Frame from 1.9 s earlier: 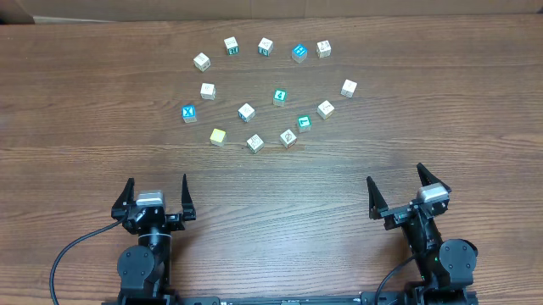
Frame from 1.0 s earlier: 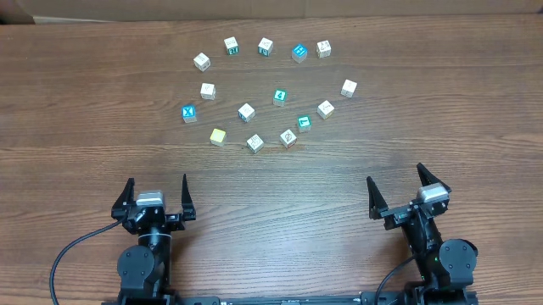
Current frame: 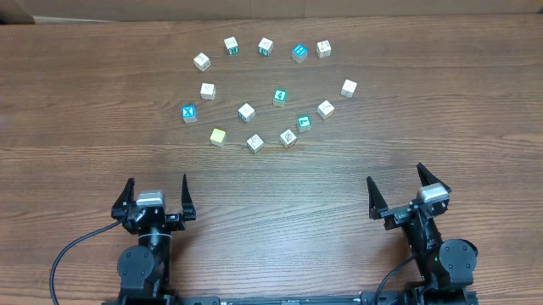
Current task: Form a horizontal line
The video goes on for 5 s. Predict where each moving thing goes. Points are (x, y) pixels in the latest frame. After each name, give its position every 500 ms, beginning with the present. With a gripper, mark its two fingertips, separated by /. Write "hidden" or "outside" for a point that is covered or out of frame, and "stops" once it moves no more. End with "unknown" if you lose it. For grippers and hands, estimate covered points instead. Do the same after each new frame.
robot's left gripper: (135, 180)/(182, 177) (135, 180)/(182, 177) (135, 180)/(182, 177) (134, 180)/(182, 177) (135, 180)/(182, 177) (135, 180)/(182, 177) (135, 180)/(182, 177) (135, 180)/(182, 177) (153, 180)/(199, 186) (140, 179)/(192, 188) (151, 132)/(202, 136)

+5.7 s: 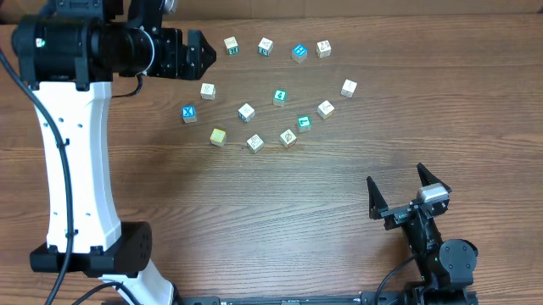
robot's left gripper: (172, 54)/(210, 56) (174, 85)/(214, 82) (182, 130)/(220, 129) (201, 132)/(227, 133) (207, 133)/(224, 134) (211, 138)/(220, 138) (208, 138)/(223, 139) (208, 138)/(222, 139) (204, 126)/(226, 128) (207, 135)/(227, 137) (210, 139)/(225, 140)

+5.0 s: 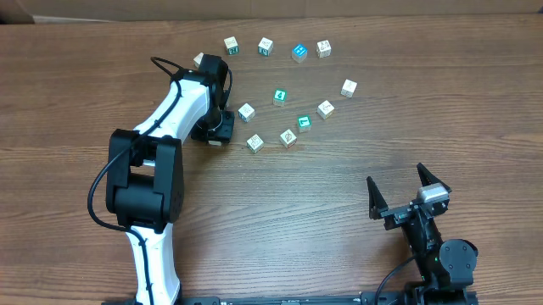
yellow-topped wooden block: (216, 137) (215, 143) (204, 131) hidden (199, 162) (219, 181) (206, 195) (171, 180) hidden hidden hidden
robot's left gripper: (210, 139)/(225, 140) (212, 144)/(219, 145) (200, 132)/(208, 132) (187, 151)/(196, 150) (196, 163)/(205, 163) (219, 186)/(228, 186) (199, 198)/(207, 197) (167, 180)/(175, 178) (179, 195)/(187, 193) (184, 186)/(191, 186) (184, 186)/(192, 185)

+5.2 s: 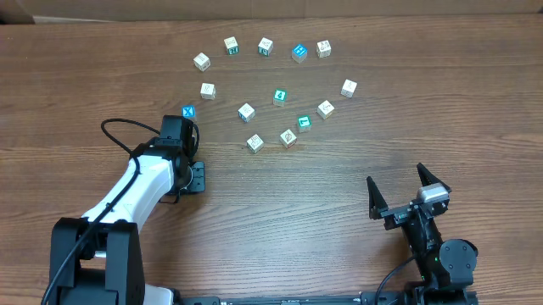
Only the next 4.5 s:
robot's left gripper: (185, 186)/(193, 185) (187, 184)/(196, 183) (186, 184)/(198, 183) (187, 181)/(197, 180) (180, 178)/(203, 177) (190, 91)/(206, 87) (223, 84)/(240, 81) (237, 110)/(255, 106) (239, 117)/(254, 112) (239, 117)/(254, 111)

